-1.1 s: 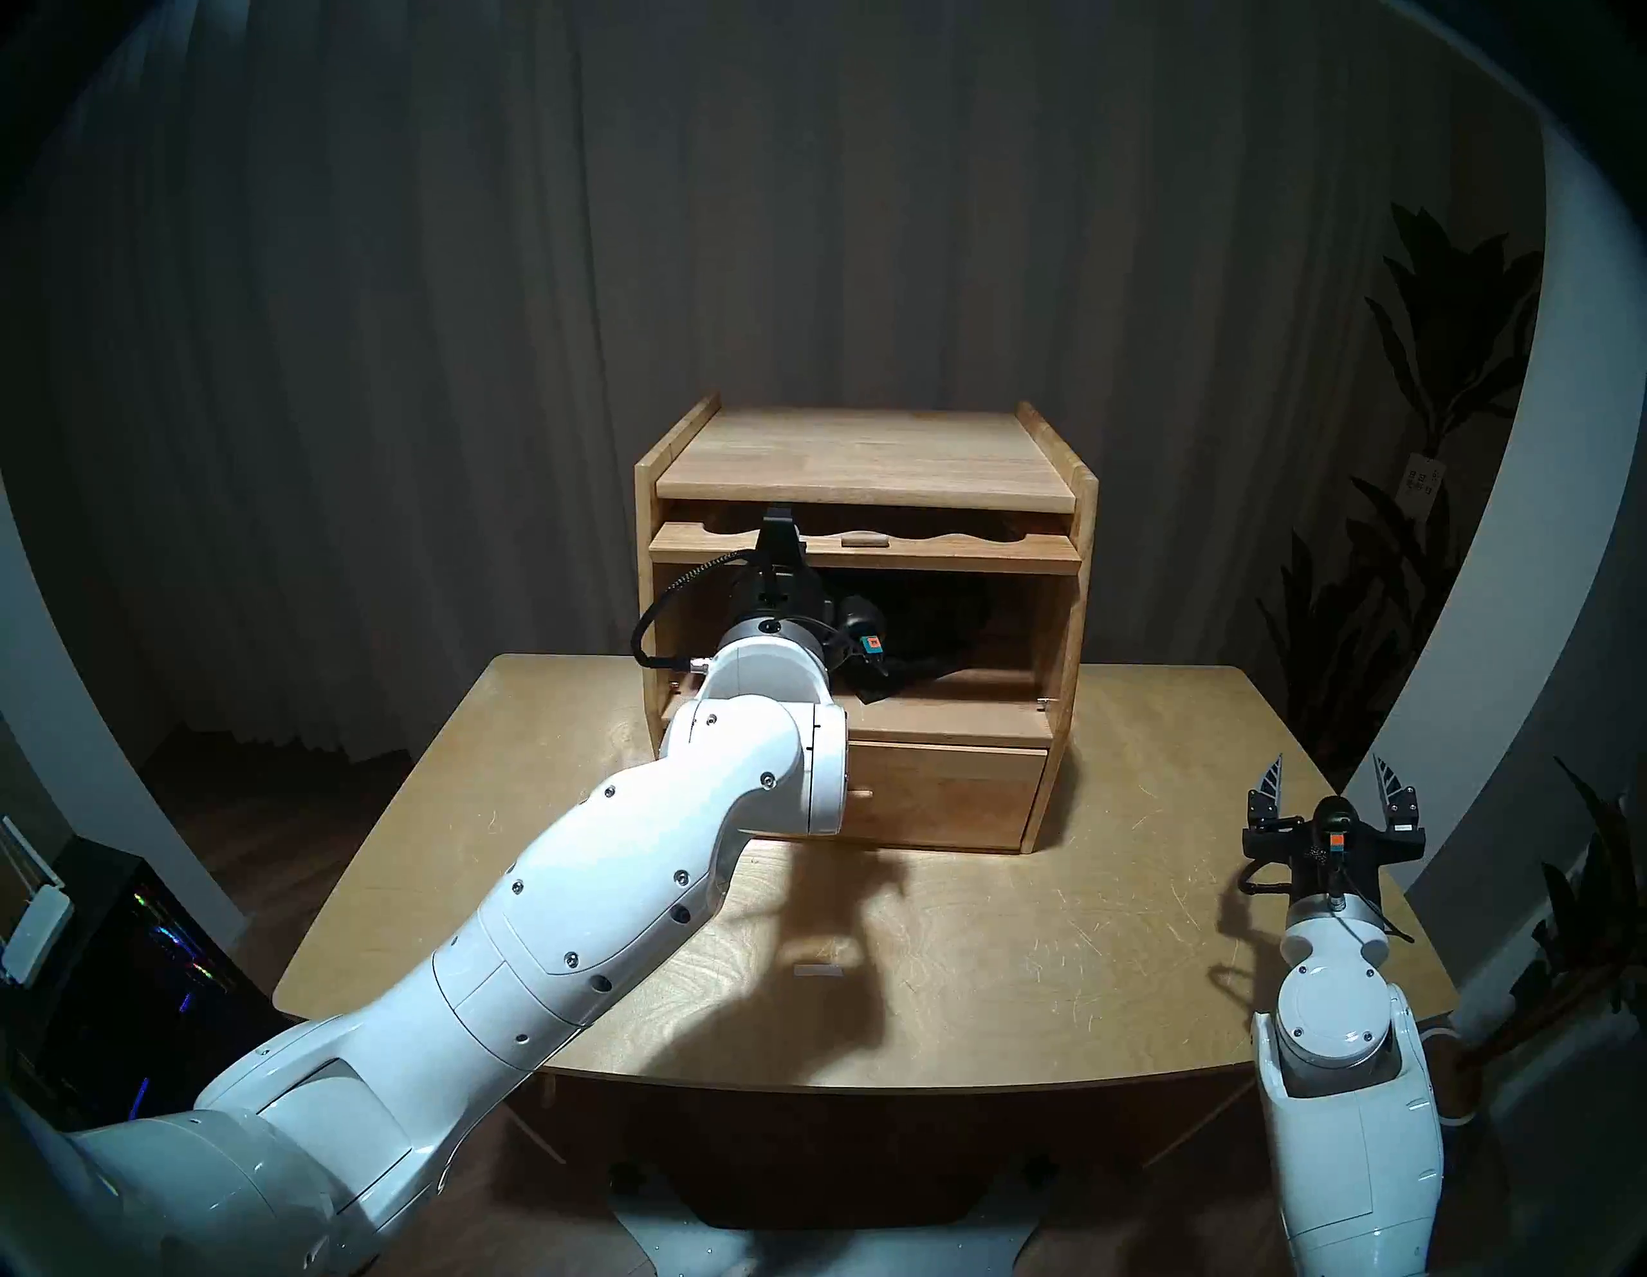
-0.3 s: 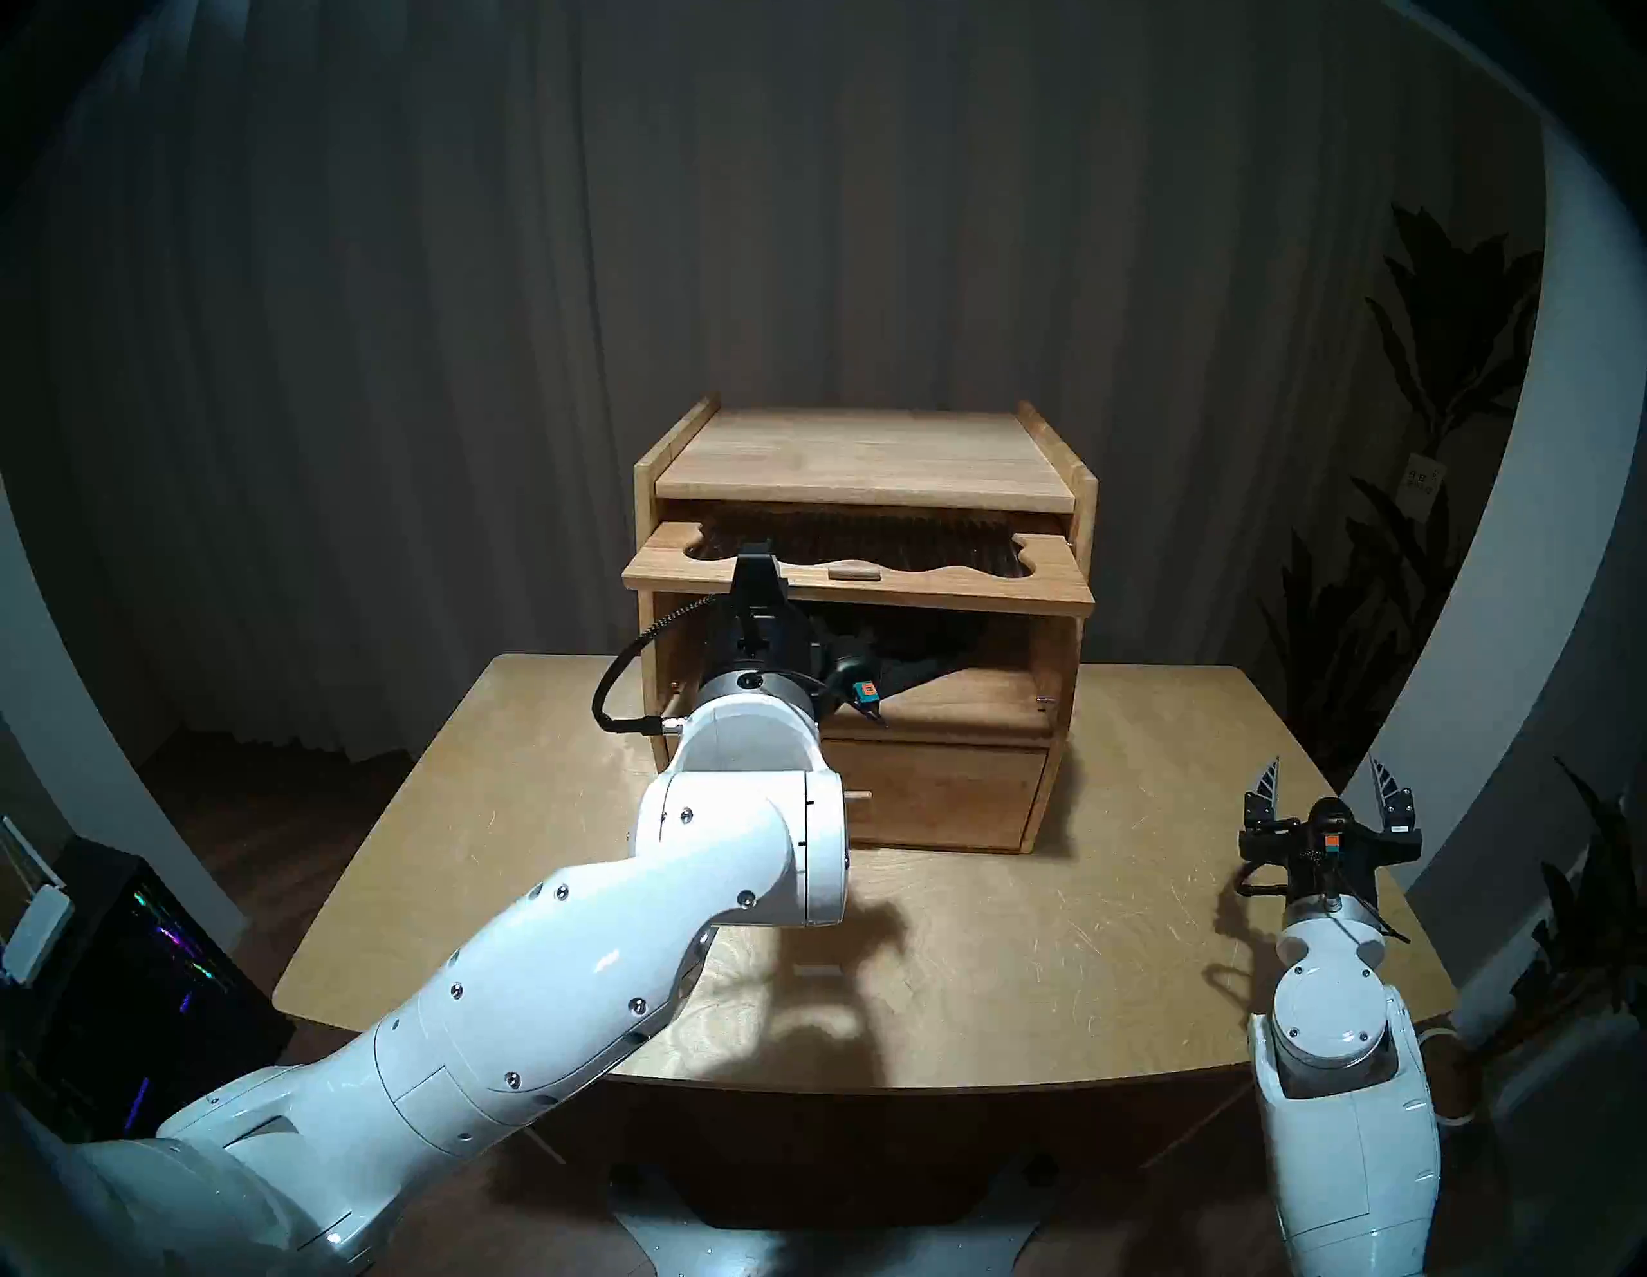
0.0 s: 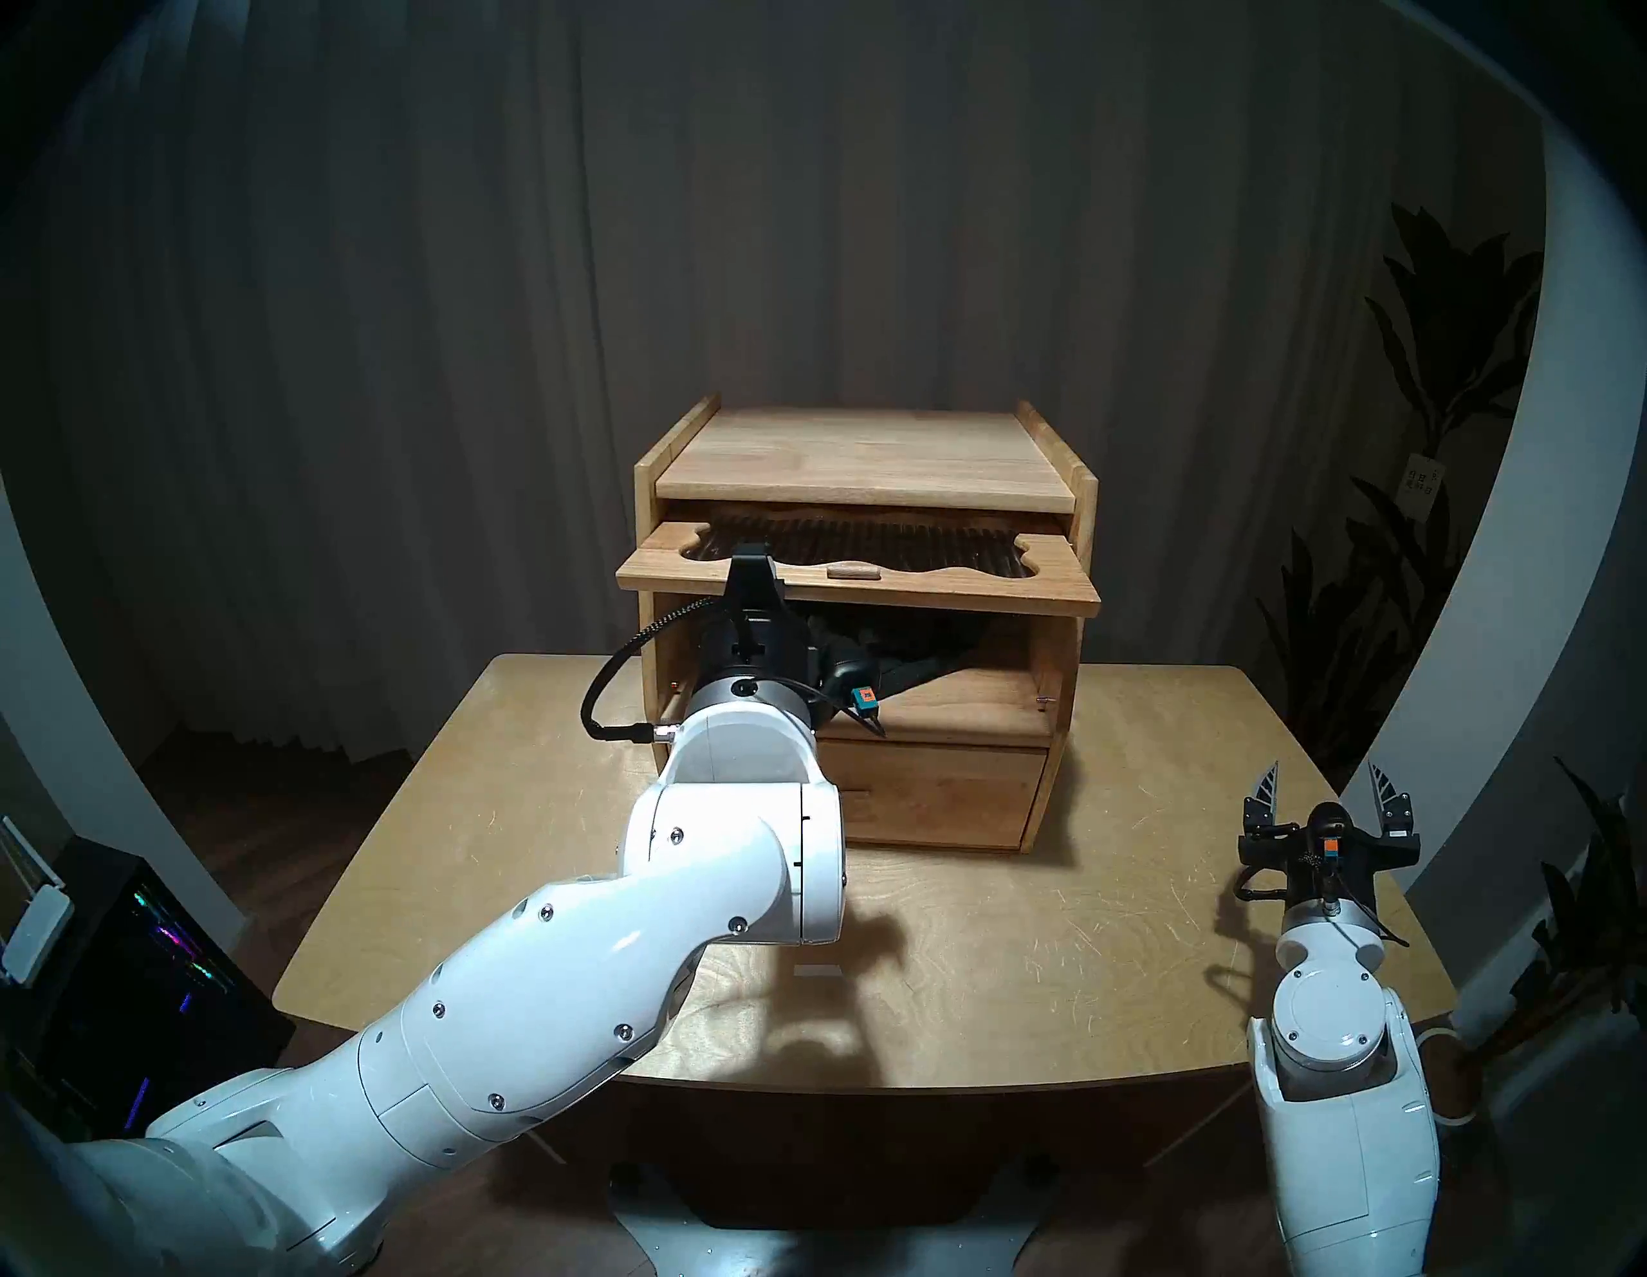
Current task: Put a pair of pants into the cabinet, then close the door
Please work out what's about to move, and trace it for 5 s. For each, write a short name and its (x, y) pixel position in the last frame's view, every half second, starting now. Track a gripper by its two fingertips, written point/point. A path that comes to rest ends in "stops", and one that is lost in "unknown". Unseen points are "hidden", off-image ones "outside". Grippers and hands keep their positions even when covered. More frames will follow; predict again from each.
wooden cabinet door with wavy window: (860, 541) (862, 554) (860, 579) (862, 590) (862, 613) stops
robot's left gripper: (760, 560)/(761, 566) (770, 591)/(770, 597) (756, 624)/(757, 629) (864, 615)/(864, 617) (1020, 434)/(936, 489) (915, 387)/(831, 424) (646, 323)/(638, 414) (506, 401)/(531, 486) (504, 385)/(556, 470) (505, 421)/(576, 495) (413, 488)/(495, 539)
robot's right gripper: (1367, 763)/(1278, 765) (1360, 770)/(1271, 772) (1327, 766)/(1239, 772) (1302, 761)/(1216, 770) (1237, 757)/(1155, 768) (1276, 703)/(1192, 715) (1343, 662)/(1255, 674) (1393, 595)/(1300, 607) (1351, 598)/(1260, 605) (1355, 606)/(1265, 611) (1386, 617)/(1296, 622)

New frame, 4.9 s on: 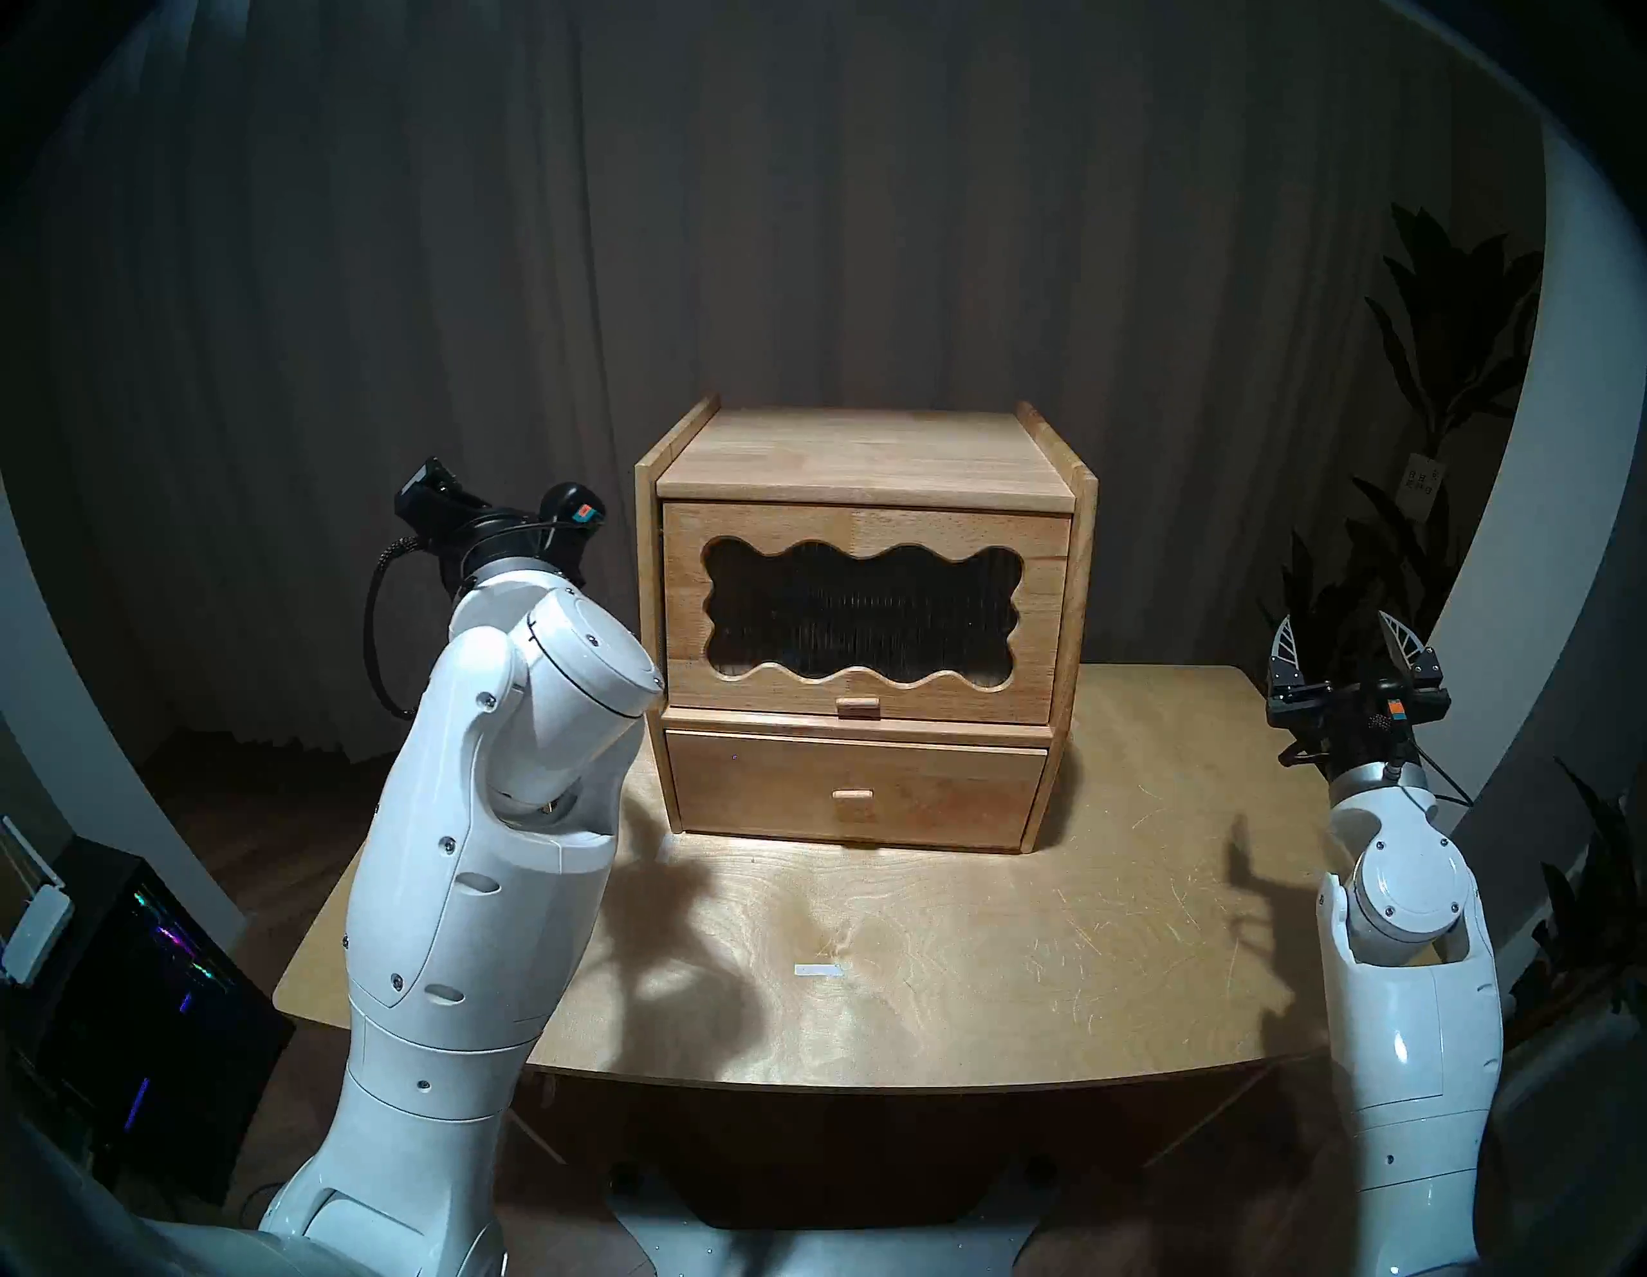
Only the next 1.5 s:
robot's left gripper: (430, 477)/(510, 533) (372, 495)/(462, 534) (306, 571)/(404, 586) (349, 667)/(437, 658)
robot's right gripper: (1383, 615)/(1293, 620) (1390, 636)/(1302, 642) (1374, 647)/(1286, 652) (1390, 653)/(1304, 655)

